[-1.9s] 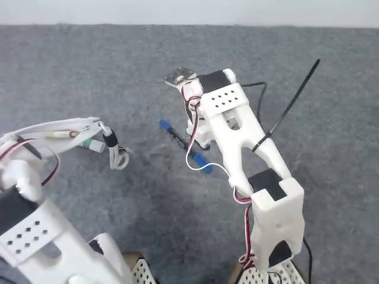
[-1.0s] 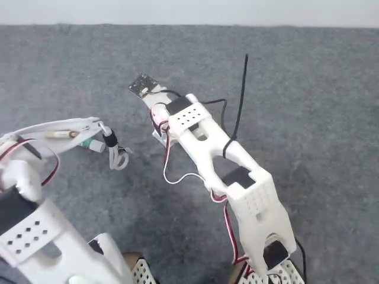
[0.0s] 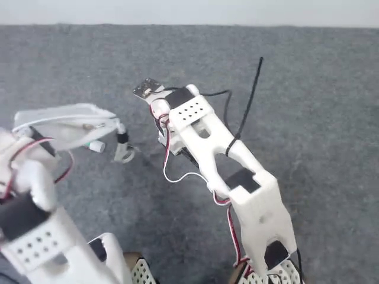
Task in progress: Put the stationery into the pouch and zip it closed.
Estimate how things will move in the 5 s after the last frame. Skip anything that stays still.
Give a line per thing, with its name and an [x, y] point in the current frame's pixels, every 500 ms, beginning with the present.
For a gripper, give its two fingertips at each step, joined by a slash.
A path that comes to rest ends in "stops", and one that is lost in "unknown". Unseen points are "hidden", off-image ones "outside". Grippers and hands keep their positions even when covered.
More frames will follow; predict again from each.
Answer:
blue marker: [184, 149] [198, 146] [196, 127] [190, 112] [169, 109] [153, 92] [128, 87] [123, 100] [117, 111] [107, 120] [98, 128]
translucent white zipper pouch: [65, 125] [97, 117] [109, 119] [118, 121] [118, 119] [118, 119] [118, 117] [118, 115] [112, 116] [100, 119] [89, 121]
cream pen: [77, 125] hidden hidden [128, 122] [127, 122] [127, 122] [127, 122] hidden hidden hidden hidden
left gripper: [28, 130]/[33, 128] [49, 118]/[56, 119] [68, 115]/[74, 115] [85, 113]/[90, 111] [87, 114]/[92, 112] [87, 114]/[92, 112] [87, 114]/[92, 112] [87, 114]/[92, 112] [79, 116]/[84, 114] [66, 119]/[71, 118] [52, 123]/[57, 121]
right gripper: [181, 149]/[188, 144] [187, 135]/[194, 130] [187, 112]/[195, 107] [183, 94]/[193, 90] [165, 94]/[178, 88] [150, 81]/[166, 76] [123, 77]/[134, 72] [116, 92]/[126, 87] [121, 101]/[134, 93] [129, 107]/[145, 96] [137, 113]/[156, 98]

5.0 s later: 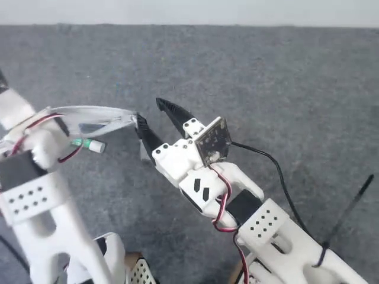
blue marker: [98, 128] [51, 142] [13, 154] [8, 158] [8, 158] [7, 156] [7, 157] [8, 157] [15, 152] [46, 138] [85, 127]
green and white glue stick: [84, 142] [84, 142] [84, 142] [84, 141] [83, 141] [82, 140] [82, 140] [95, 142] [117, 142] [143, 138] [173, 138]
translucent white zipper pouch: [89, 121] [50, 132] [18, 141] [12, 144] [12, 144] [11, 143] [11, 144] [11, 144] [17, 141] [45, 133] [80, 126]
cream pen: hidden hidden hidden hidden hidden hidden hidden hidden hidden [70, 128] [92, 126]
left gripper: [52, 123]/[57, 121] [23, 146]/[26, 144] [0, 164]/[0, 162] [0, 167]/[0, 164] [0, 167]/[0, 164] [0, 167]/[0, 164] [0, 167]/[0, 164] [0, 167]/[0, 164] [0, 162]/[1, 159] [16, 145]/[20, 143] [45, 127]/[50, 125]
right gripper: [137, 113]/[156, 98] [132, 124]/[152, 109] [123, 135]/[141, 119] [97, 144]/[111, 127] [90, 151]/[100, 132] [88, 151]/[97, 134] [87, 151]/[95, 138] [97, 151]/[105, 139] [115, 149]/[124, 138] [139, 144]/[149, 133] [166, 142]/[177, 132]

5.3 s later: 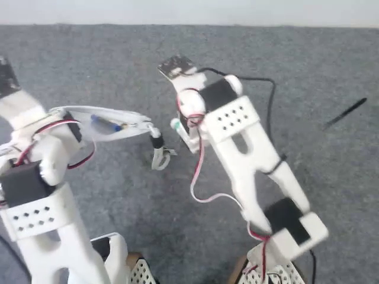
blue marker: [107, 123] [109, 127] [104, 131] [95, 135] [91, 136] [91, 136] [91, 136] [91, 136] [91, 136] [97, 134] [100, 133]
green and white glue stick: [191, 141] [208, 163] [215, 174] [214, 178] [214, 180] [214, 180] [211, 169] [184, 146] [142, 127] [123, 105] [102, 97]
translucent white zipper pouch: [99, 123] [104, 125] [101, 127] [93, 130] [89, 131] [89, 131] [89, 131] [89, 131] [89, 131] [95, 130] [98, 129]
cream pen: [115, 124] [117, 127] [112, 130] [102, 132] [98, 133] [98, 133] [98, 133] [98, 133] [98, 133] hidden hidden
left gripper: [63, 118]/[69, 116] [68, 120]/[73, 118] [64, 123]/[69, 121] [55, 128]/[60, 126] [51, 130]/[56, 127] [51, 130]/[56, 127] [51, 130]/[56, 127] [51, 130]/[56, 127] [51, 130]/[56, 127] [58, 127]/[63, 125] [61, 126]/[66, 124]
right gripper: [183, 143]/[194, 133] [200, 165]/[211, 156] [207, 175]/[218, 167] [206, 178]/[217, 169] [204, 177]/[216, 169] [202, 173]/[214, 165] [194, 160]/[208, 151] [164, 140]/[181, 129] [125, 123]/[141, 110] [108, 101]/[128, 87] [90, 94]/[108, 81]

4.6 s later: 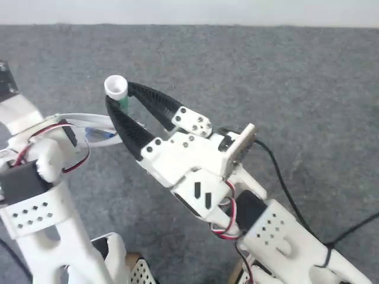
green and white glue stick: [120, 100] [98, 96] [95, 108] [99, 116] [102, 124] [96, 127] [89, 130] [84, 133] stops
right gripper: [107, 96]/[128, 83] [85, 93]/[104, 80] [84, 106]/[102, 92] [87, 111]/[105, 95] [91, 117]/[107, 99] [106, 128]/[125, 107] [121, 139]/[142, 116] [137, 151]/[160, 127] [142, 164]/[162, 141] [142, 154]/[155, 140] [141, 148]/[156, 134]

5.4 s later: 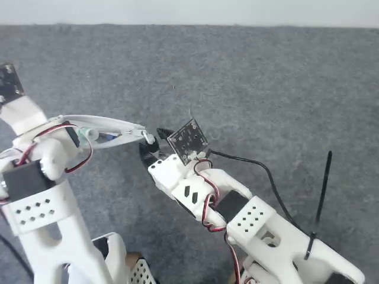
blue marker: [103, 135] [103, 135] [104, 139] [108, 141] [121, 140] [135, 143] [147, 137] [159, 130] [159, 130] [160, 125] hidden
green and white glue stick: [84, 133] [84, 133] [85, 134] [90, 127] [110, 117] [131, 115] [153, 120] [175, 125] [175, 124] [175, 119] hidden
translucent white zipper pouch: [101, 131] [101, 131] [103, 136] [108, 138] [120, 133] [138, 132] [155, 138] [172, 143] [173, 142] [176, 134] [187, 124]
cream pen: [110, 134] [110, 134] [115, 140] [118, 147] [129, 150] [141, 154] [145, 144] [149, 134] [149, 133] [150, 131] hidden
left gripper: [63, 127]/[69, 125] [64, 127]/[69, 125] [65, 127]/[71, 125] [72, 125]/[83, 124] [86, 124]/[125, 123] [101, 126]/[152, 133] [108, 130]/[158, 138] [114, 133]/[164, 143] [101, 136]/[154, 143] [96, 140]/[151, 146] [109, 145]/[161, 159]
right gripper: [140, 143]/[157, 129] [139, 143]/[149, 135] [147, 155]/[157, 147] [150, 181]/[159, 173] [147, 191]/[156, 182] [147, 191]/[157, 180] [147, 191]/[157, 180] [147, 191]/[157, 180] [148, 188]/[158, 177] [154, 173]/[164, 162] [171, 150]/[184, 142]

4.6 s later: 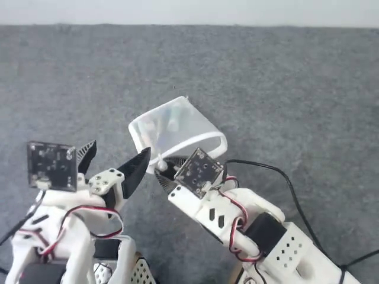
translucent white zipper pouch: [176, 133] [189, 122] [191, 124] [192, 127] [193, 131] [193, 135] [193, 135] [191, 129] [184, 116] [183, 118] [183, 119]
left gripper: [95, 140]/[150, 147] [112, 146]/[163, 162] [125, 146]/[173, 167] [138, 146]/[182, 171] [143, 143]/[182, 171] [148, 139]/[181, 170] [157, 137]/[181, 175] [162, 135]/[177, 166] [162, 135]/[169, 141] [162, 137]/[168, 142] [162, 139]/[168, 144]
right gripper: [155, 170]/[165, 159] [175, 145]/[189, 137] [177, 147]/[191, 139] [179, 149]/[194, 140] [177, 156]/[190, 147] [174, 164]/[187, 154] [174, 166]/[186, 155] [174, 166]/[186, 156] [175, 165]/[187, 155] [183, 146]/[193, 138] [190, 130]/[201, 123]

